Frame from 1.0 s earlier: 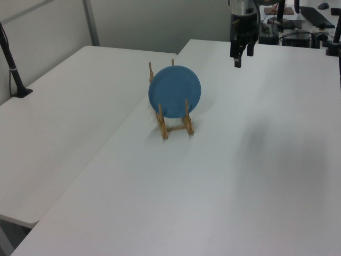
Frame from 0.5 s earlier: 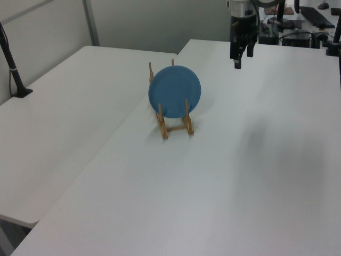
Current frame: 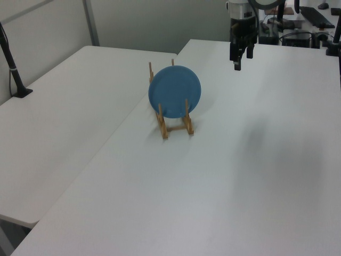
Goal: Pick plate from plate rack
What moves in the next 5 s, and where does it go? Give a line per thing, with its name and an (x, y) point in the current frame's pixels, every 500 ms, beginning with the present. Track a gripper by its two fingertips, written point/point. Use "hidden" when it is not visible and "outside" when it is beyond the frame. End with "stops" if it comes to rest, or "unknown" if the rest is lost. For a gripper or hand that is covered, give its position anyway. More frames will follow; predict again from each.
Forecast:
blue plate: (175, 92) (175, 92) (175, 92) (175, 92) (175, 92) (175, 92) (175, 91) (172, 90) (169, 83) (178, 71) (203, 78)
gripper: (250, 58)/(239, 69) (250, 59)/(239, 70) (246, 56)/(235, 67) (233, 41)/(222, 55) (203, 43)/(197, 57) (188, 53)/(183, 67) (184, 60)/(180, 70) (181, 66)/(180, 68) (180, 61)/(179, 63) (185, 32)/(184, 33) (214, 60)/(213, 61)

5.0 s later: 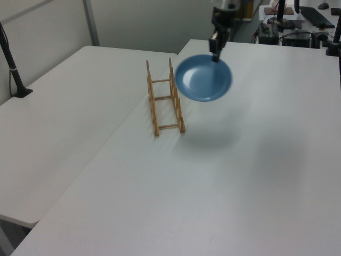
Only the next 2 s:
blue plate: (204, 78) (238, 93) (245, 111) (247, 109) (247, 109)
gripper: (215, 61)/(215, 61) (246, 76)/(246, 77) (249, 96)/(248, 97) (254, 92)/(254, 96) (252, 61)/(248, 72)

